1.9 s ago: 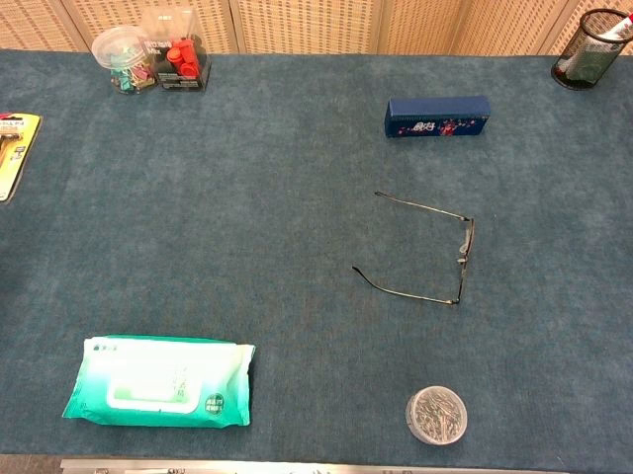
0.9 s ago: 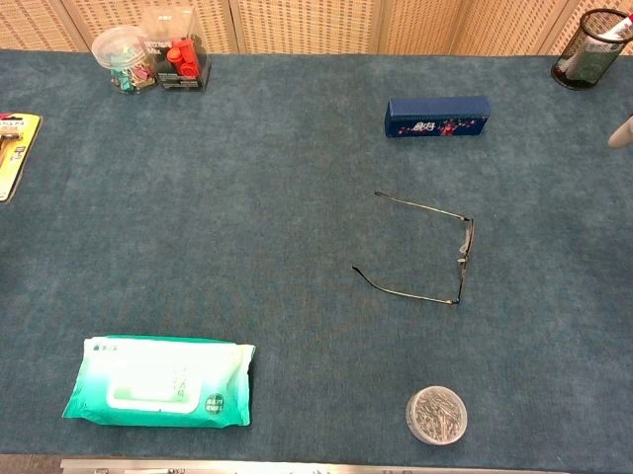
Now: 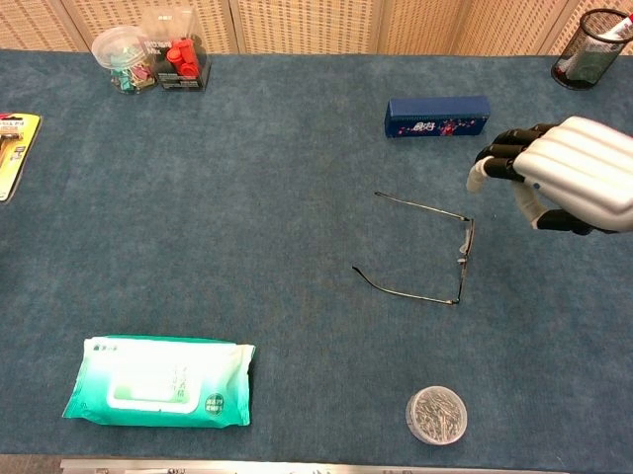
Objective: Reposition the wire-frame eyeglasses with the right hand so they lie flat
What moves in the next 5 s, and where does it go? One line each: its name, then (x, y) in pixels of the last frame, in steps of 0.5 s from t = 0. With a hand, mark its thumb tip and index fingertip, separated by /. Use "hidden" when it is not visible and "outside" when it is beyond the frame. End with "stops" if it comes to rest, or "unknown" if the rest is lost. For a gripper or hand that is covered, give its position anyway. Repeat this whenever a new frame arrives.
wire-frame eyeglasses: (427, 251) (427, 251) (427, 251) (438, 248) (464, 253) (486, 271) (500, 311) stops
right robot hand: (518, 184)/(472, 188) (479, 228)/(447, 230) (489, 233)/(461, 238) (496, 239)/(470, 244) (505, 257)/(479, 263) (502, 284)/(476, 294) (500, 302)/(472, 310) (502, 292)/(471, 299) (518, 258)/(476, 262) (564, 221)/(503, 208) (598, 248)/(533, 185)

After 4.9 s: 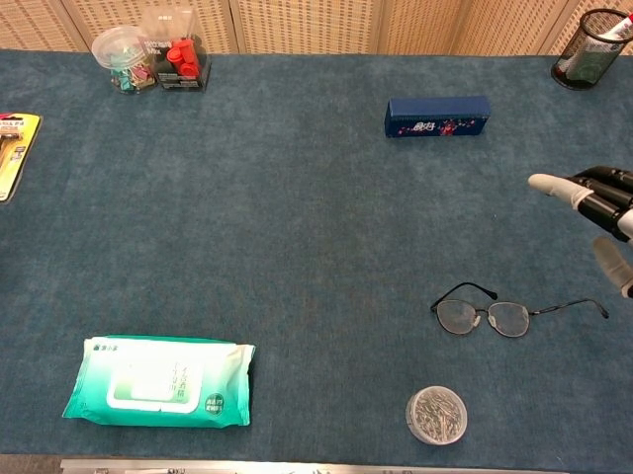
wire-frame eyeglasses: (501, 311) (501, 311) (499, 313) (495, 316) (489, 321) stops
right robot hand: (598, 242)/(531, 181) (598, 271)/(540, 202) (582, 277)/(525, 212) (562, 283)/(507, 221) (538, 288)/(484, 230) (527, 294)/(472, 238) (522, 297)/(469, 243) (535, 290)/(481, 233) (544, 288)/(491, 223) (534, 296)/(484, 226) (523, 301)/(475, 232)

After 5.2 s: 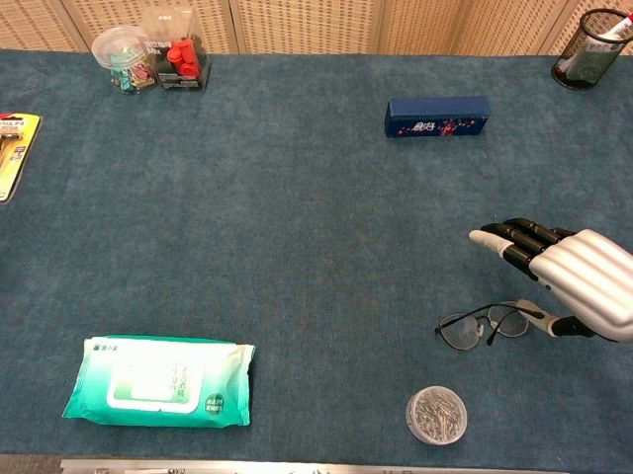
wire-frame eyeglasses: (487, 324) (493, 324) (497, 323) (497, 323) (497, 323) (497, 323) (497, 324) (497, 326) (499, 328) stops
right robot hand: (519, 303)/(472, 235) (514, 308)/(468, 243) (523, 299)/(475, 231) (541, 267)/(492, 183) (506, 281)/(452, 200) (506, 290)/(452, 214) (513, 297)/(462, 228) (510, 304)/(460, 239) (506, 309)/(458, 249) (508, 310)/(459, 249) (543, 266)/(502, 185)

